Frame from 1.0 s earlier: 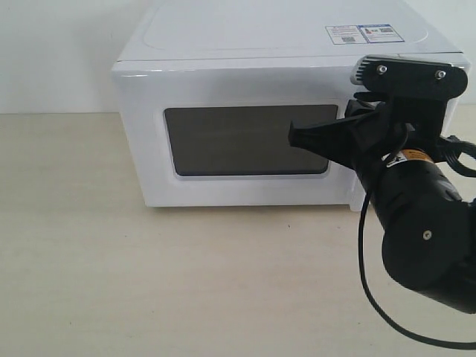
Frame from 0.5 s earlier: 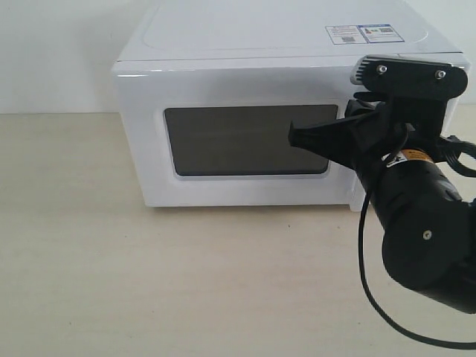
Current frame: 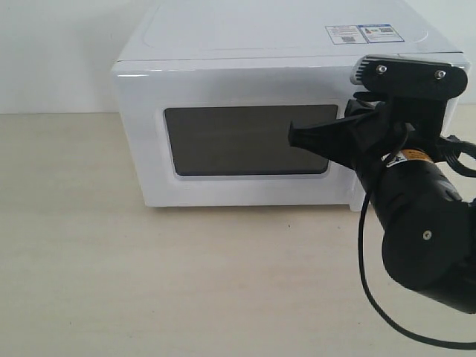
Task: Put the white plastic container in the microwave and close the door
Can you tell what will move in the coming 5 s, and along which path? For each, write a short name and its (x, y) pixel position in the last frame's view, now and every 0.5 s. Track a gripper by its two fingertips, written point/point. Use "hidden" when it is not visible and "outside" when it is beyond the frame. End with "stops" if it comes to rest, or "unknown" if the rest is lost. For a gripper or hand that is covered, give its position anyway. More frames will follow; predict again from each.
robot's right gripper: (352, 106)/(353, 106) (352, 106)/(353, 106) (352, 106)/(353, 106) (360, 97)/(360, 97) (377, 94)/(377, 94) outside outside outside outside outside outside

